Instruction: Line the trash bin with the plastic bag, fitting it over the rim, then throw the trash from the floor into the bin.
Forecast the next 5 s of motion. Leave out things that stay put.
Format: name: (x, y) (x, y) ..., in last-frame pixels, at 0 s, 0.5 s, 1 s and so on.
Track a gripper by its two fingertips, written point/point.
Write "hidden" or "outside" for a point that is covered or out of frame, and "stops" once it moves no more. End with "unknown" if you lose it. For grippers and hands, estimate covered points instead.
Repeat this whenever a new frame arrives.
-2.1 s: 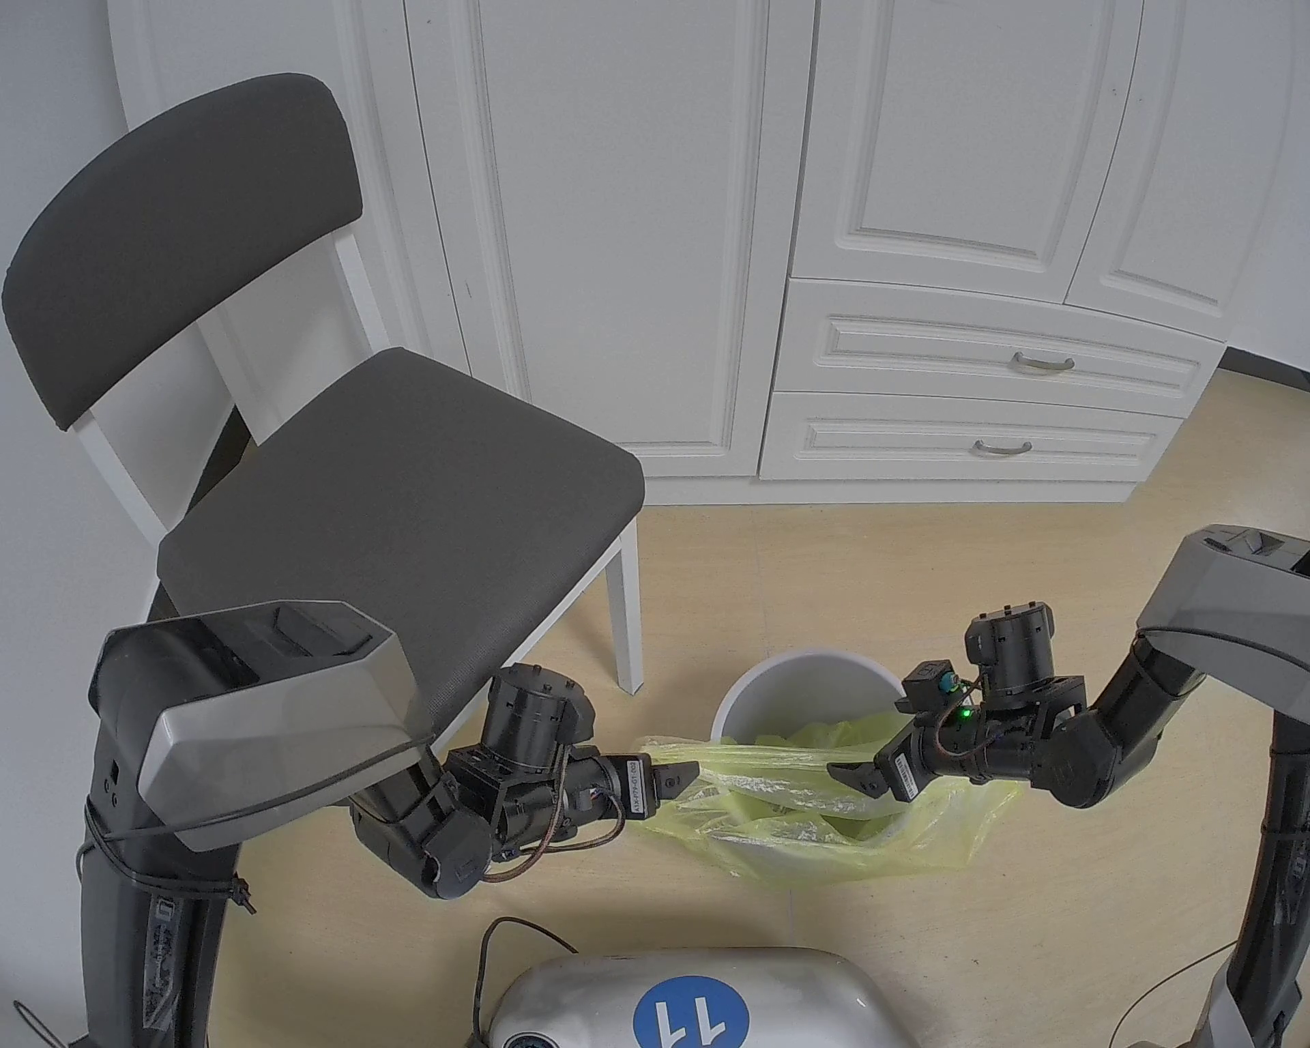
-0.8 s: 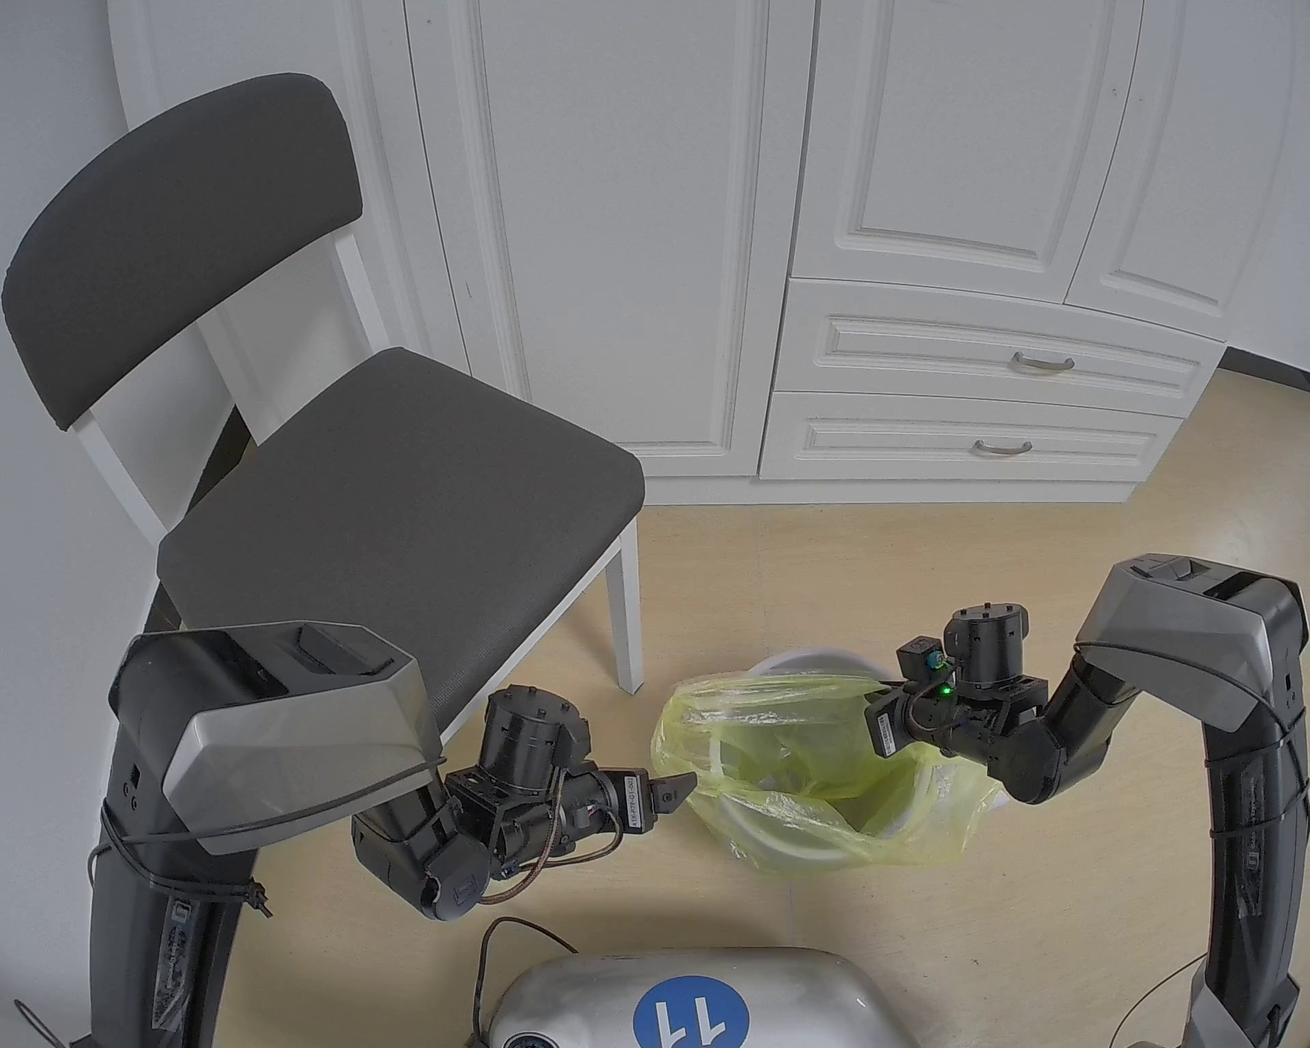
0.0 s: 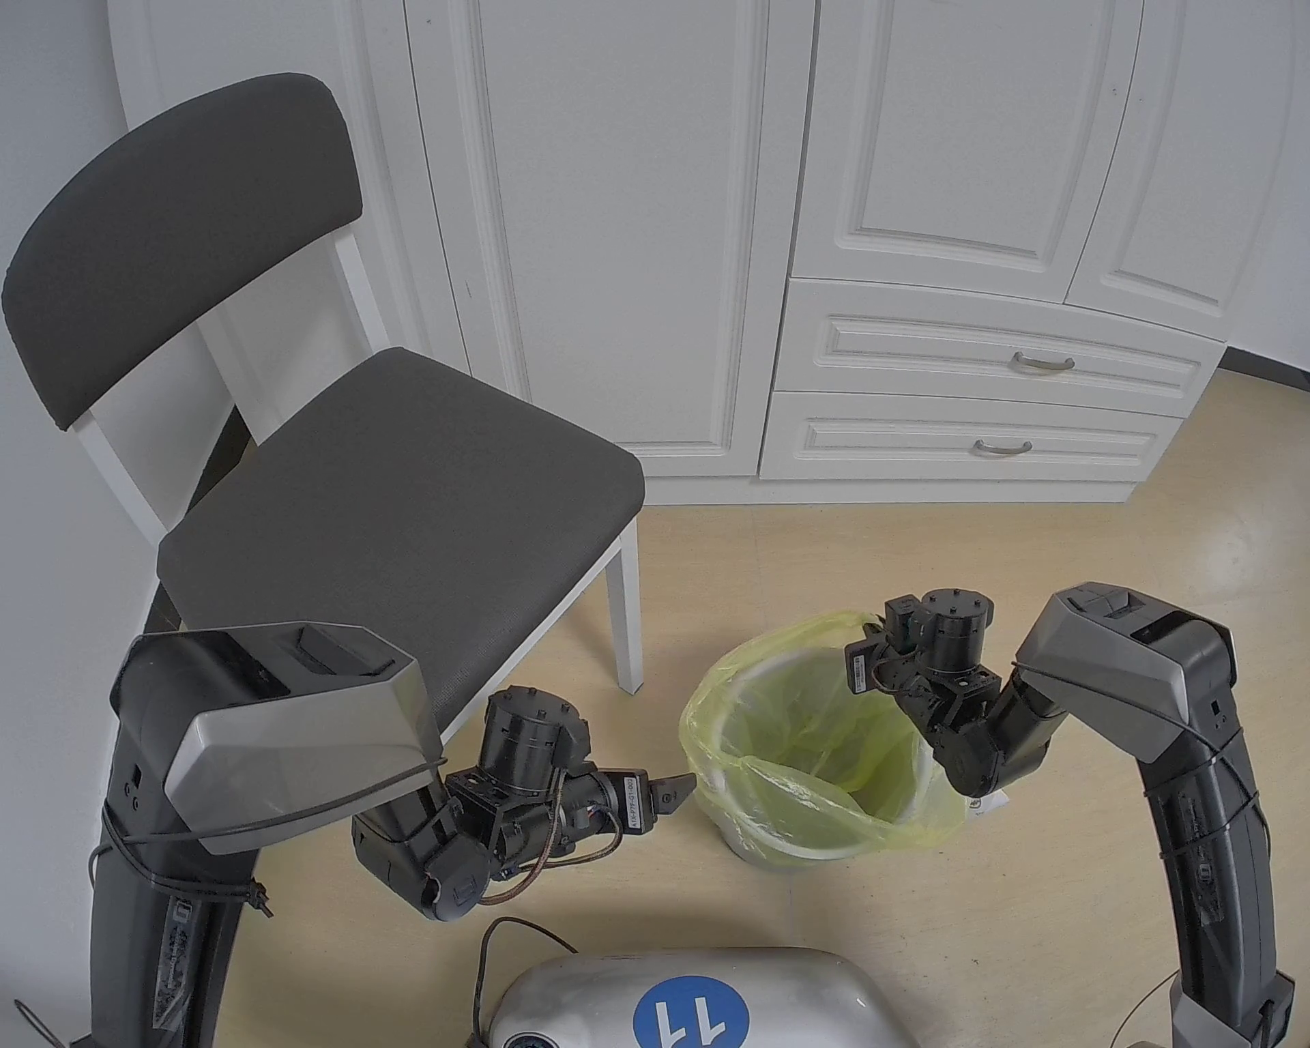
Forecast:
robot's left gripper: (602, 781)/(690, 783) (601, 783)/(690, 785) (602, 784)/(690, 788) (601, 782)/(689, 789) (587, 784)/(680, 790) (565, 765)/(667, 769) (582, 748)/(685, 764) (612, 733)/(707, 755) (631, 699)/(723, 717) (624, 670)/(715, 672) (612, 648)/(699, 642)
robot's right gripper: (867, 622)/(872, 620) (868, 619)/(873, 618) (837, 646)/(914, 623) (844, 669)/(921, 643) (853, 663)/(932, 646) (867, 669)/(947, 662) (885, 687)/(961, 672) (894, 707)/(969, 684) (904, 706)/(977, 690) (909, 671)/(981, 672) (889, 648)/(959, 657)

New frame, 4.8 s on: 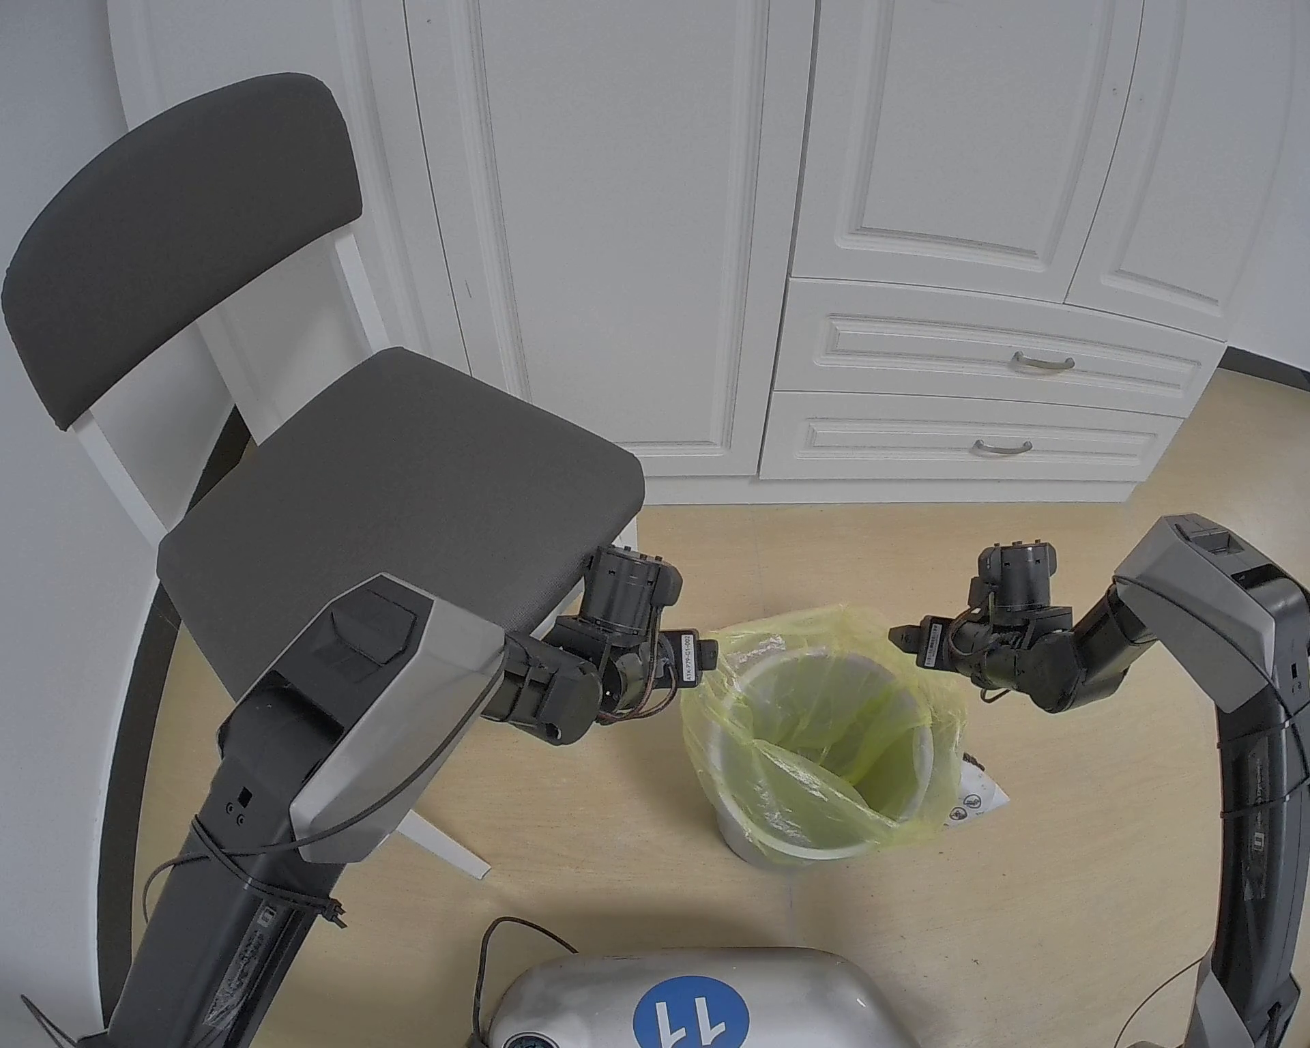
robot's left gripper: (621, 653)/(710, 651) (586, 674)/(670, 670) (572, 674)/(659, 666) (575, 671)/(670, 666) (593, 690)/(693, 690) (622, 702)/(732, 715) (607, 711)/(727, 736) (620, 713)/(741, 741) (662, 690)/(772, 714) (677, 717)/(777, 736) (684, 726)/(758, 736)
robot's right gripper: (895, 635)/(966, 644) (891, 655)/(959, 667) (897, 633)/(965, 649) (916, 627)/(989, 632) (924, 622)/(999, 624) (932, 631)/(1007, 625) (960, 667)/(1037, 655) (993, 727)/(1070, 710) (1018, 713)/(1093, 699) (1038, 697)/(1111, 687) (1043, 693)/(1115, 685)

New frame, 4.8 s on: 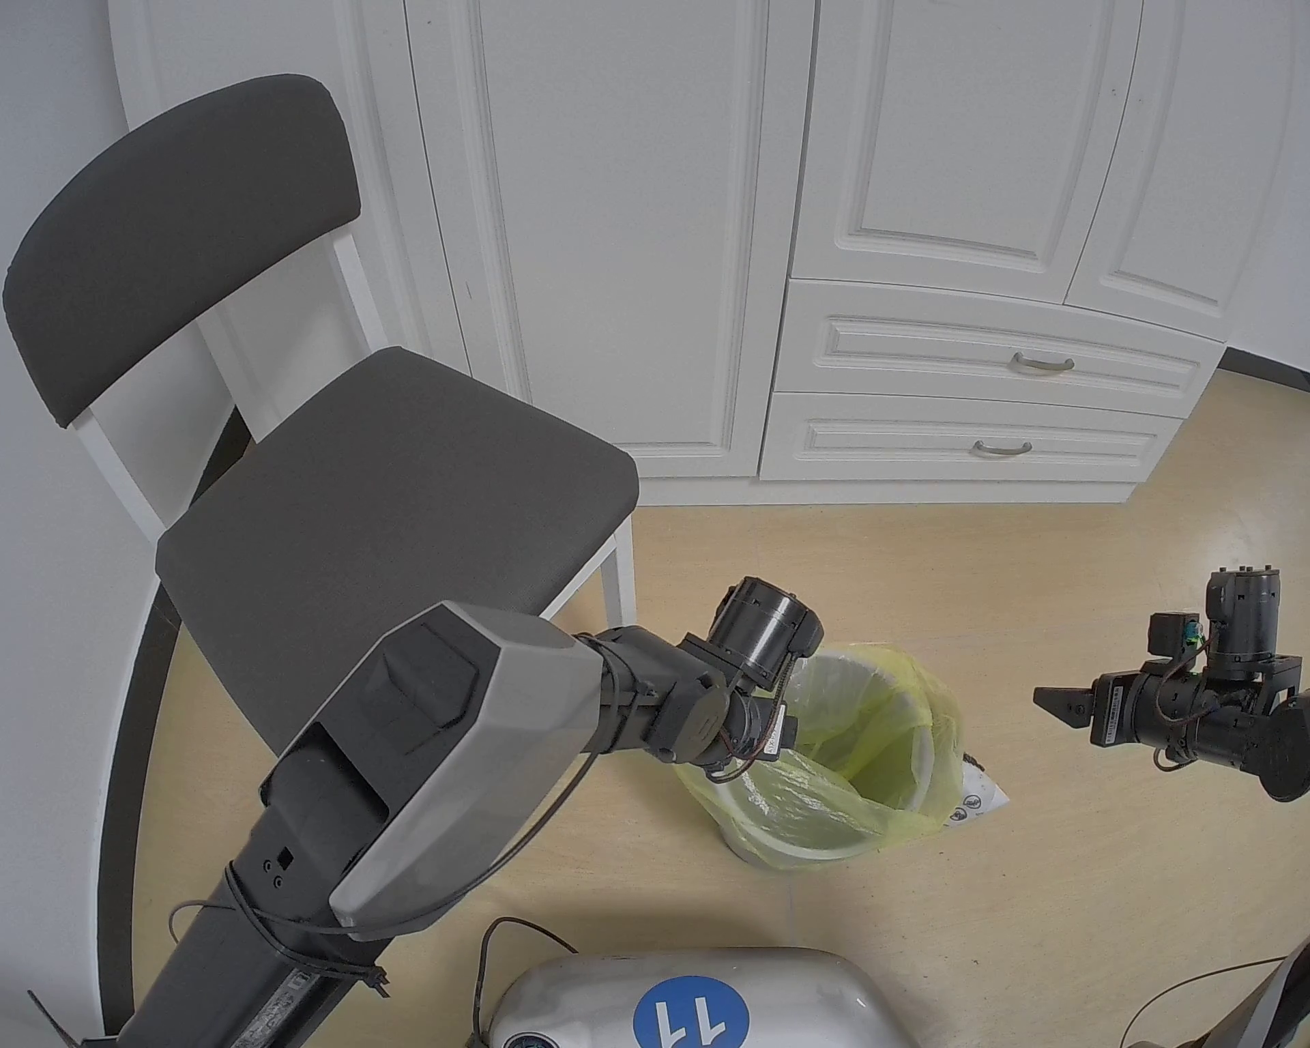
yellow plastic bag: (815, 751) (821, 759) (828, 766) (834, 772) (831, 772) (827, 772) stops
robot's left gripper: (675, 720)/(773, 735) (712, 742)/(717, 743) (667, 816)/(673, 817) (701, 844)/(707, 845) (655, 834)/(750, 857) (628, 855)/(740, 888) (557, 843)/(681, 874) (468, 819)/(592, 845) (457, 830)/(577, 852) (466, 814)/(581, 828) (468, 829)/(581, 844)
robot's right gripper: (1040, 694)/(1113, 686) (1045, 691)/(1117, 684) (1045, 695)/(1117, 687) (995, 742)/(1068, 727) (928, 781)/(1004, 758) (869, 792)/(947, 768) (853, 793)/(856, 792) (862, 848)/(865, 846) (873, 872)/(877, 870) (891, 857)/(894, 856) (901, 848)/(905, 847)

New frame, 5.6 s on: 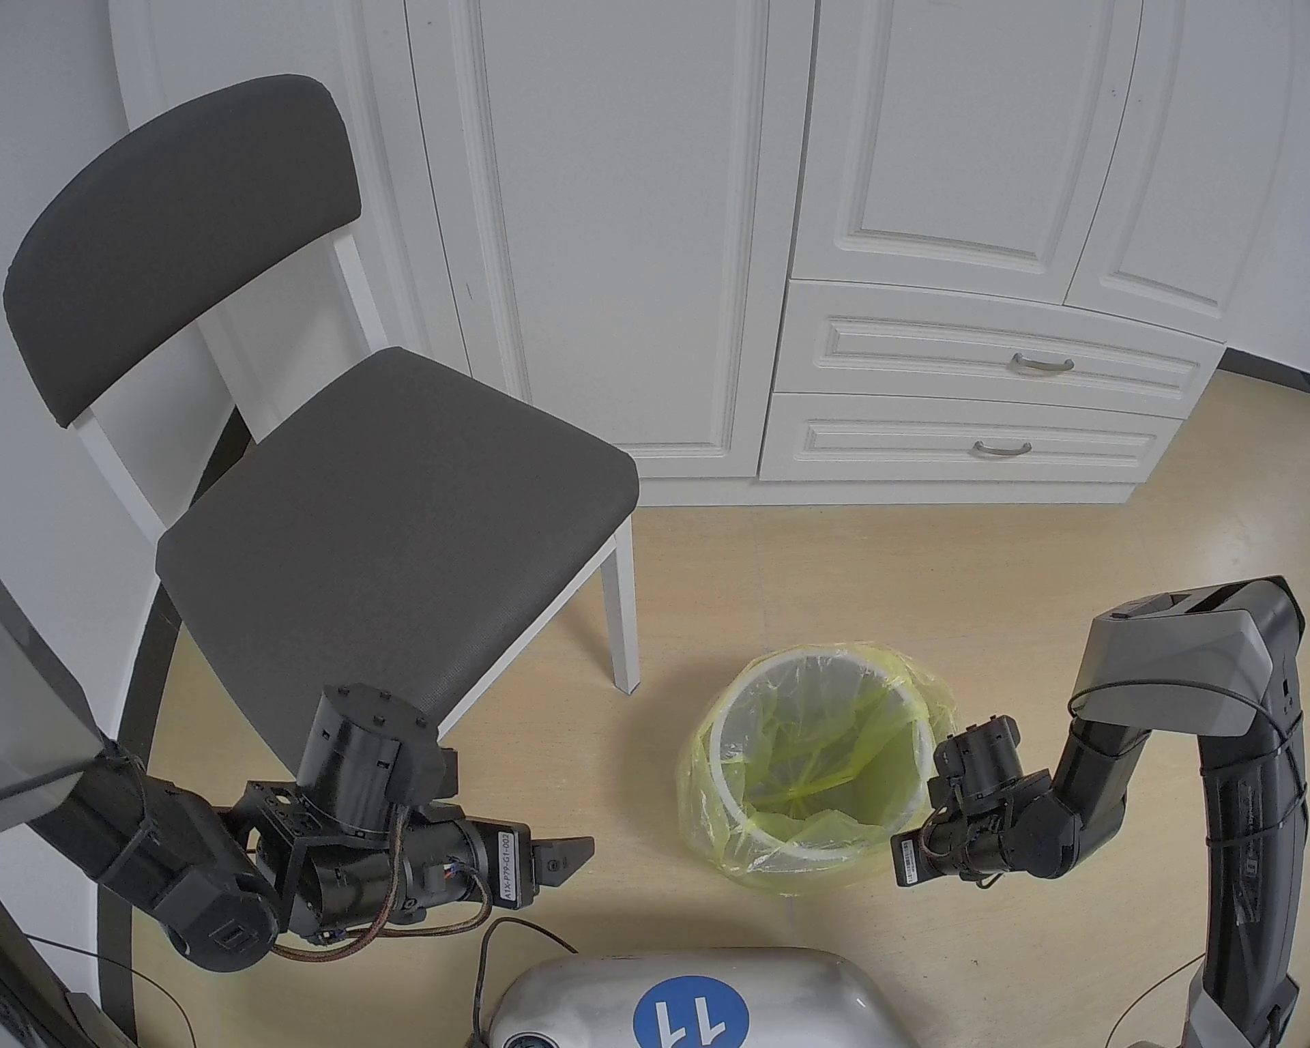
robot's left gripper: (476, 834)/(587, 849) (479, 845)/(589, 862) (480, 845)/(591, 862) (499, 813)/(608, 825) (502, 819)/(605, 829) (484, 816)/(584, 822) (482, 802)/(581, 807) (482, 802)/(582, 807) (482, 803)/(582, 809) stops
robot's right gripper: (907, 851)/(911, 850) (925, 864)/(929, 862) (977, 837)/(980, 834) (983, 770)/(987, 768) (950, 717)/(953, 716) (925, 695)/(928, 695) (913, 736)/(916, 736) (920, 729)/(923, 729) (958, 719)/(961, 719) (989, 693)/(991, 693) (977, 722)/(979, 722)

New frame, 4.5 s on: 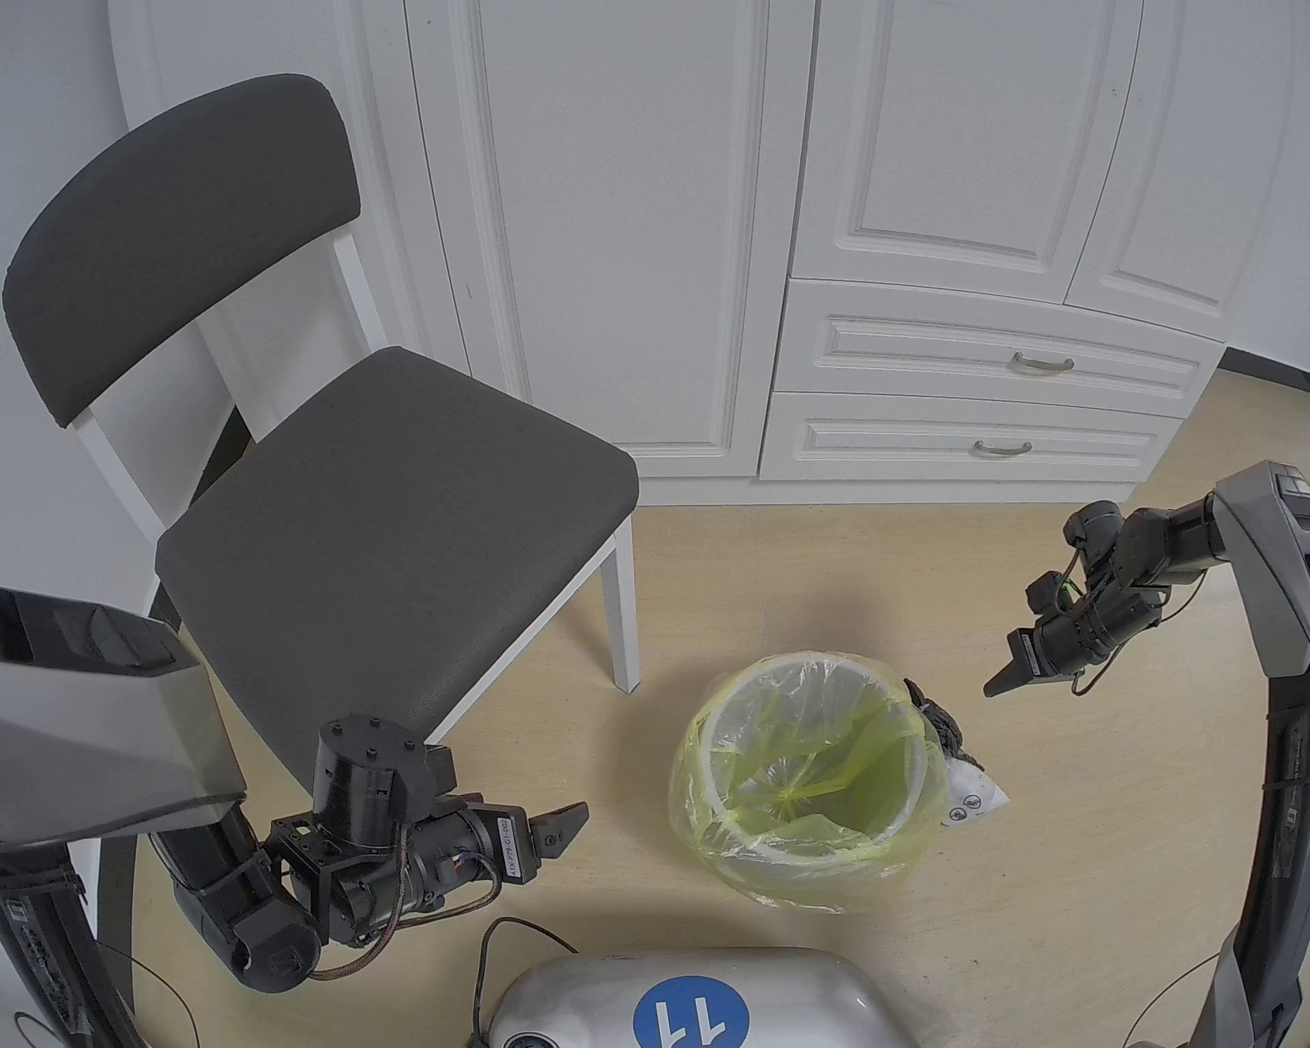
robot's left gripper: (481, 806)/(582, 814) (481, 811)/(581, 818) (482, 819)/(580, 825) (488, 810)/(585, 815) (487, 809)/(582, 814) (488, 806)/(583, 811) (544, 804)/(643, 820) (638, 795)/(745, 816) (689, 789)/(793, 808) (675, 808)/(773, 829) (655, 843)/(753, 872)
robot's right gripper: (989, 693)/(991, 693) (977, 722)/(979, 722) (964, 759)/(967, 758) (955, 785)/(957, 783) (907, 770)/(910, 769) (913, 753)/(916, 753) (957, 742)/(959, 742) (966, 738)/(968, 737) stops

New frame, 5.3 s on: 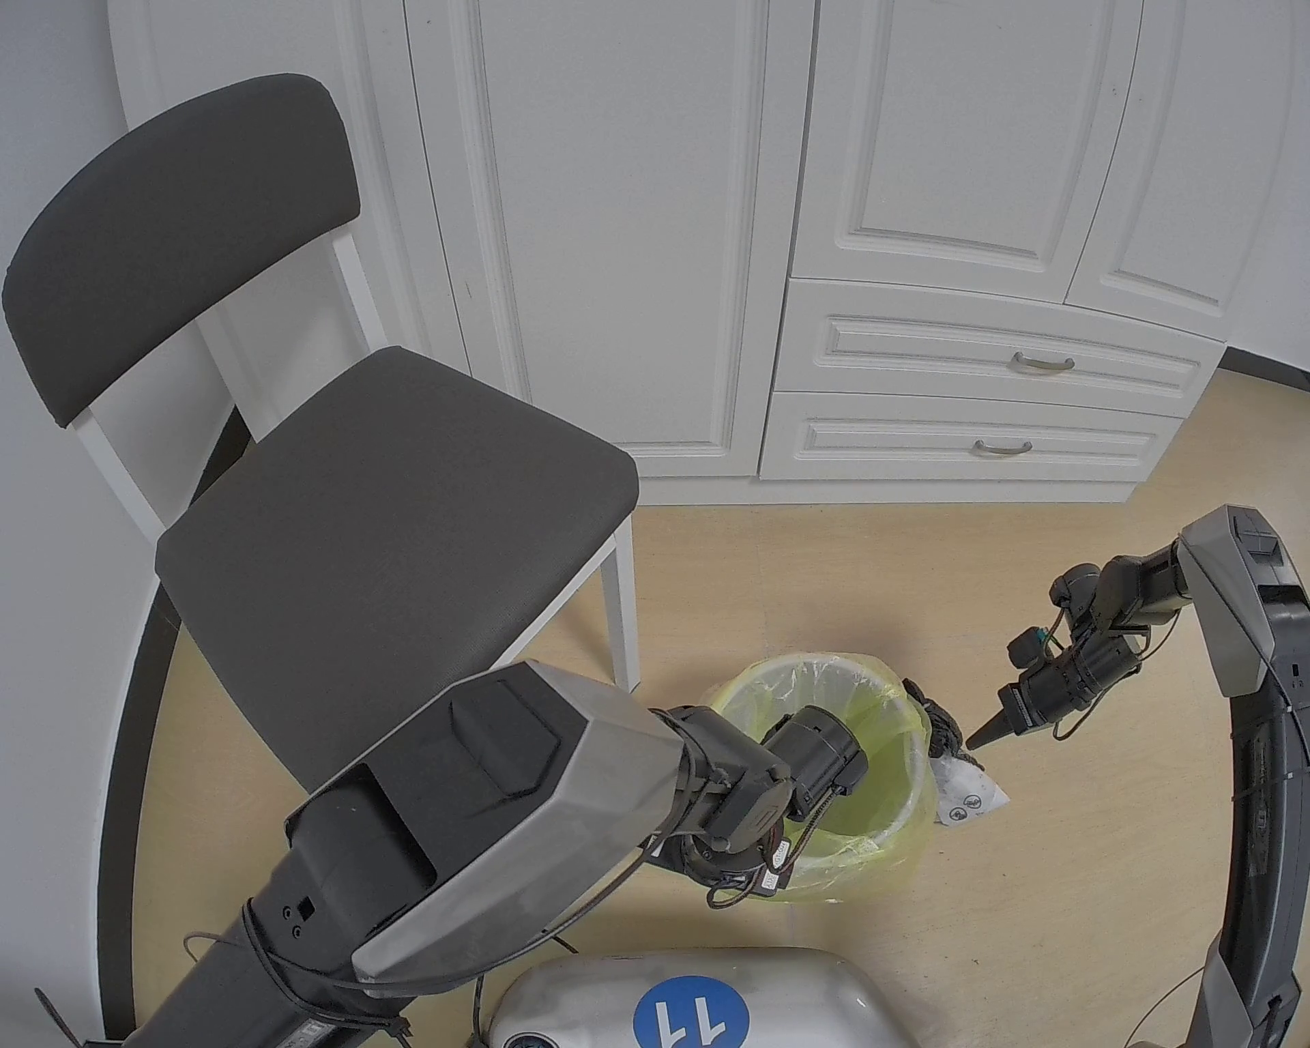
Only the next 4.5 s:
robot's left gripper: (656, 850)/(754, 880) (647, 851)/(746, 878) (603, 805)/(698, 827) (599, 795)/(694, 813) (604, 779)/(710, 798) (640, 696)/(773, 708) (556, 656)/(706, 663) (470, 648)/(627, 654) (395, 655)/(544, 661) (353, 688)/(494, 700)
robot's right gripper: (972, 746)/(974, 745) (972, 746)/(974, 746) (974, 746)/(976, 745) (979, 746)/(981, 746) (996, 728)/(998, 728) (1034, 709)/(1035, 710) (1072, 706)/(1073, 707) (1132, 704)/(1133, 705) (1185, 669)/(1186, 669) (1231, 661)/(1233, 659)

